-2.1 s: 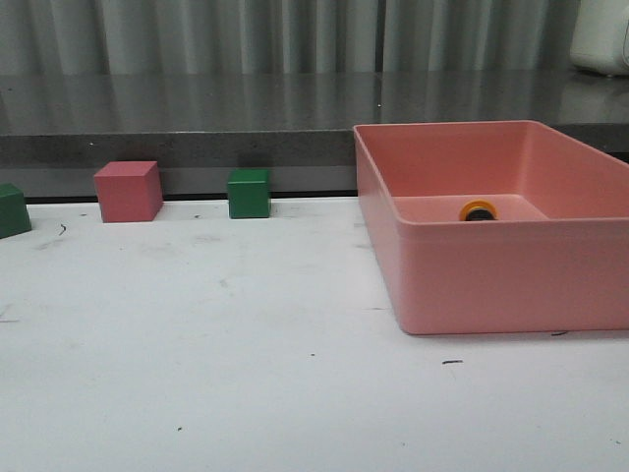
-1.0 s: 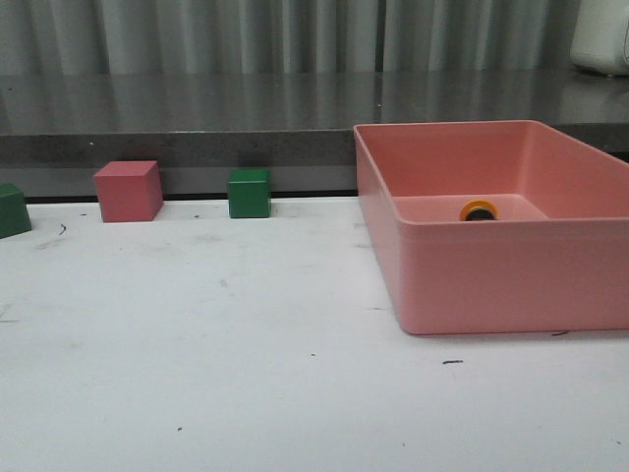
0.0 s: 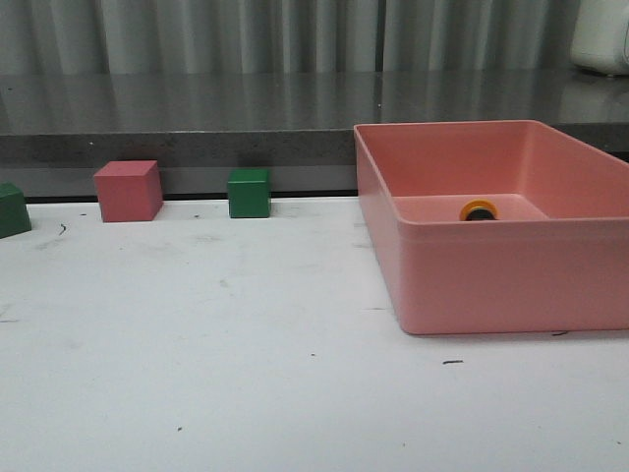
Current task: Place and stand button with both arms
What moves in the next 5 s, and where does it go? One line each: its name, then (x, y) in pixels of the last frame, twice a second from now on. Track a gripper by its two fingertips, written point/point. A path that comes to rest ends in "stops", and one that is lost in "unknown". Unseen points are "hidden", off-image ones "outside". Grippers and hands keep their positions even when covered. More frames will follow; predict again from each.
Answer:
yellow-capped push button: (484, 232) (484, 232) (484, 232) (484, 232) (484, 232) (484, 232) (486, 223) (492, 168) (481, 88) (383, 76) (280, 147)
robot's right gripper: outside outside outside (530, 113)/(608, 113) (468, 187)/(536, 185) (464, 233)/(527, 234) (473, 249)/(504, 249) (480, 189)/(512, 189) (470, 87)/(504, 85) (390, 92)/(427, 96) (249, 168)/(292, 168)

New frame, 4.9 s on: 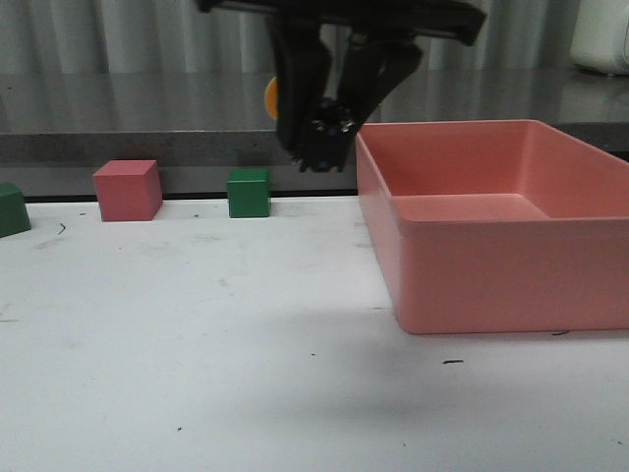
yellow-capped push button: (310, 126) (197, 217) (169, 280) (163, 300) (162, 306) stops
robot's right gripper: (291, 144)/(334, 145) (168, 242)/(210, 242) (147, 306)/(186, 308) (147, 321)/(185, 324) (143, 324)/(198, 327) (129, 268)/(191, 272) (120, 85)/(192, 89) outside outside outside outside

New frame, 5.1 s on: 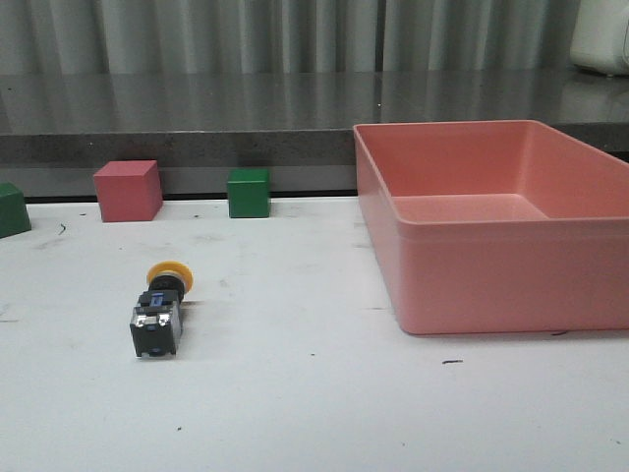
yellow-capped push button: (161, 309) (161, 309) (161, 309) (161, 309) (161, 309) (158, 308) (156, 307) (127, 262) hidden hidden hidden
robot's left gripper: outside outside outside/(27, 77) (89, 213)/(166, 208) (114, 275)/(187, 270) (139, 315)/(211, 309) (159, 319)/(191, 317) (151, 273)/(182, 273) (6, 201)/(40, 198) outside outside/(23, 165)

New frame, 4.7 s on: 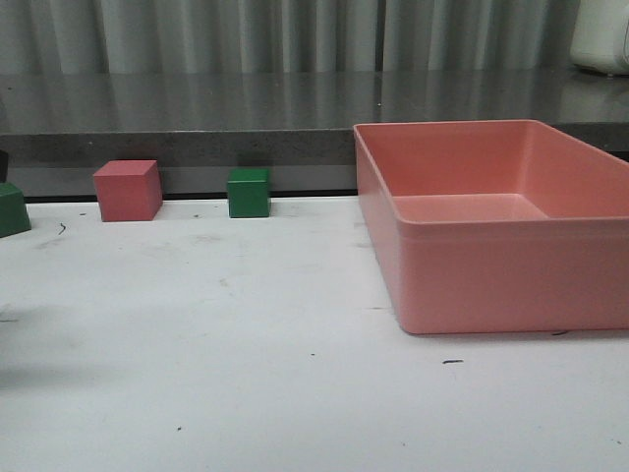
yellow-capped push button: hidden hidden hidden (55, 262) (56, 265) (65, 272) (69, 275) stops
robot's left gripper: outside (11, 160)/(43, 160) (56, 190)/(85, 191) (64, 256)/(92, 257) (64, 256)/(92, 257) (42, 269)/(98, 270) (14, 271)/(75, 274) outside/(30, 290) outside outside outside

